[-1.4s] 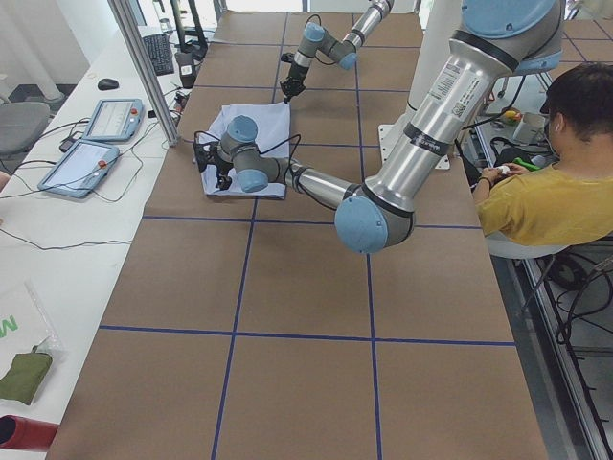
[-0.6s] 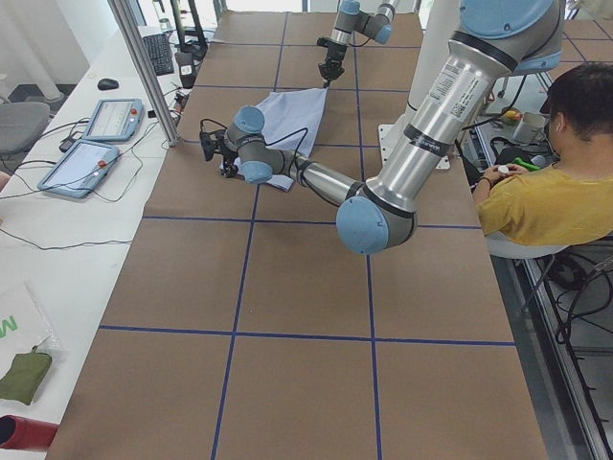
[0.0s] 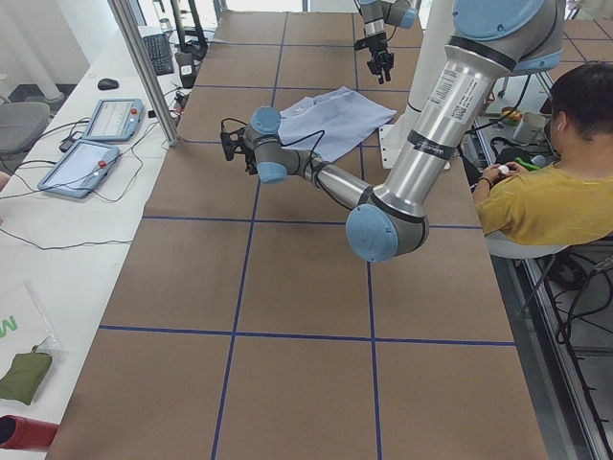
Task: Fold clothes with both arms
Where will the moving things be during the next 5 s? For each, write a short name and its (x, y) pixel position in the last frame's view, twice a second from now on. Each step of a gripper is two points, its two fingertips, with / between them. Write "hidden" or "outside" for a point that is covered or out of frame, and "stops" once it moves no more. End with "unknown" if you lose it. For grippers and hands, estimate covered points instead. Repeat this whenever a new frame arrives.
light blue shirt: (329, 125) (329, 125) (329, 125) (329, 125) (329, 125) (322, 128) (306, 136) (291, 144) stops
robot's left gripper: (248, 170)/(242, 147) (288, 174)/(279, 154) (306, 177)/(298, 160) (308, 178)/(301, 164) (306, 175)/(303, 170) (298, 169)/(298, 168) (253, 165)/(253, 165) (216, 164)/(214, 157) (213, 166)/(208, 146) (225, 168)/(220, 147) (227, 168)/(222, 147)
robot's right gripper: (381, 84)/(387, 82) (325, 75)/(341, 75) (292, 75)/(306, 78) (287, 76)/(302, 79) (286, 76)/(301, 79) (286, 77)/(301, 80) (286, 78)/(301, 80) (285, 80)/(300, 82) (293, 93)/(307, 95) (314, 110)/(327, 110) (331, 122)/(343, 120)

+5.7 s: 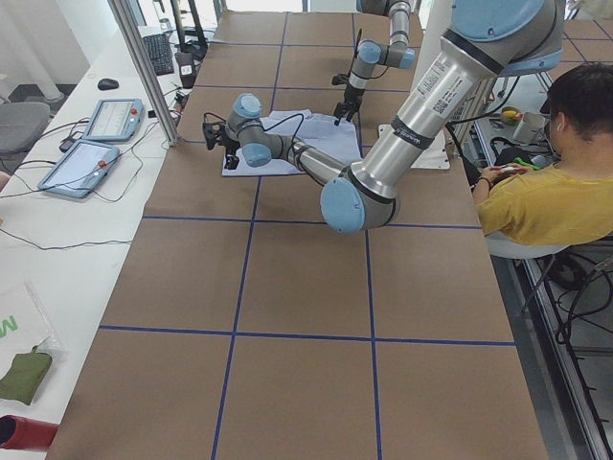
robot's right gripper: (337, 126)/(348, 122) (338, 126)/(345, 123) (341, 124)/(341, 124) (344, 117)/(344, 117) (344, 114)/(344, 114) (344, 115)/(347, 114) (342, 116)/(354, 112) (345, 118)/(357, 115) stops

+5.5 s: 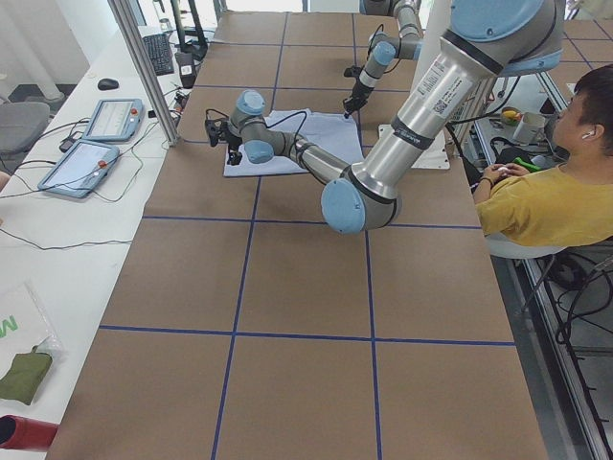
robot's left gripper: (229, 163)/(223, 142) (253, 157)/(244, 136) (308, 156)/(296, 137) (353, 165)/(338, 148) (366, 170)/(352, 155) (372, 170)/(359, 156) (372, 170)/(360, 158) (369, 170)/(359, 160) (364, 163)/(363, 163) (361, 157)/(361, 157) (361, 152)/(361, 152)

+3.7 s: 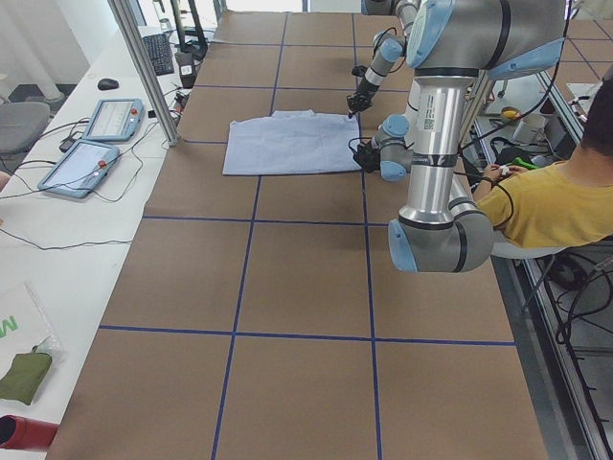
light blue shirt: (293, 144) (293, 143) (292, 143) (292, 143) (292, 142) (292, 140) (289, 141) (284, 142) (281, 141) stops
robot's left gripper: (366, 167)/(361, 163) (362, 159)/(362, 158) (361, 156)/(361, 156) (362, 146)/(362, 146) (366, 126)/(366, 126) (346, 112)/(346, 112) (303, 117)/(303, 117) (273, 131)/(273, 131) (258, 142)/(258, 142) (249, 150)/(249, 150) (236, 161)/(227, 147)
robot's right gripper: (350, 118)/(350, 118) (350, 118)/(350, 118) (350, 118)/(351, 118) (351, 114)/(351, 114) (352, 95)/(353, 95) (334, 75)/(334, 75) (295, 76)/(295, 76) (270, 90)/(270, 90) (256, 102)/(256, 102) (246, 111)/(247, 111) (229, 102)/(241, 105)

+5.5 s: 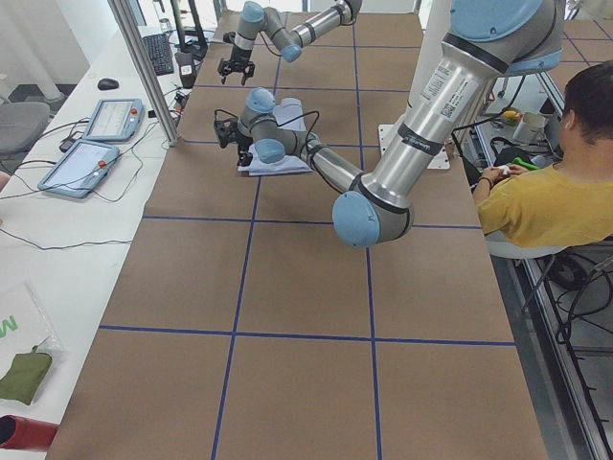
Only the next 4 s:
robot's left gripper: (239, 165)/(232, 143) (240, 188)/(246, 165) (225, 238)/(244, 217) (225, 270)/(247, 247) (229, 285)/(250, 259) (234, 288)/(253, 262) (236, 284)/(255, 258) (234, 279)/(253, 253) (233, 277)/(253, 252)
robot's right gripper: (224, 85)/(242, 86) (242, 55)/(252, 50) (269, 33)/(271, 25) (295, 25)/(293, 19) (294, 25)/(293, 18) (293, 16)/(292, 8) (295, 17)/(293, 8) stops

